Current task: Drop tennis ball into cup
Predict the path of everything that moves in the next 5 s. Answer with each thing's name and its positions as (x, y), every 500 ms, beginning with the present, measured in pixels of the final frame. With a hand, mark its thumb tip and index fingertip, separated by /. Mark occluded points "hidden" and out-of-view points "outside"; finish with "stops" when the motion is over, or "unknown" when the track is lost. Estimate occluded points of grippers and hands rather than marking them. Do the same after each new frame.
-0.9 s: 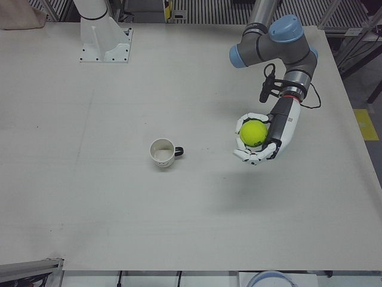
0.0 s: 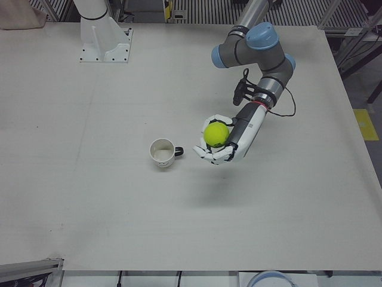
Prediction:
yellow-green tennis ball: (216, 135) (193, 138) (170, 141) (157, 144) (157, 144) (158, 144) (162, 144) (165, 143) (163, 143) (155, 143) (154, 144)
white robot hand: (202, 132)/(202, 139) (181, 134)/(180, 142) (160, 136)/(159, 146) (148, 137)/(146, 148) (148, 137)/(145, 149) (150, 137)/(146, 149) (153, 138)/(146, 153) (155, 138)/(145, 158) (157, 139)/(146, 154) (158, 143)/(144, 156) (170, 146)/(156, 158)

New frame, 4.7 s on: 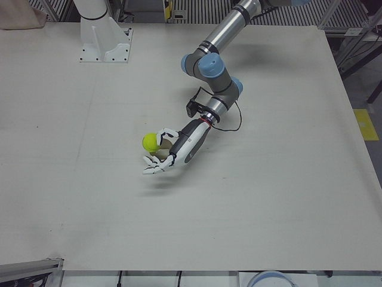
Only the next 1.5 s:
yellow-green tennis ball: (152, 142) (155, 146) (158, 149) (162, 153)
white robot hand: (159, 145)/(144, 157) (178, 147)/(165, 158) (198, 149)/(186, 158) (218, 152)/(206, 159)

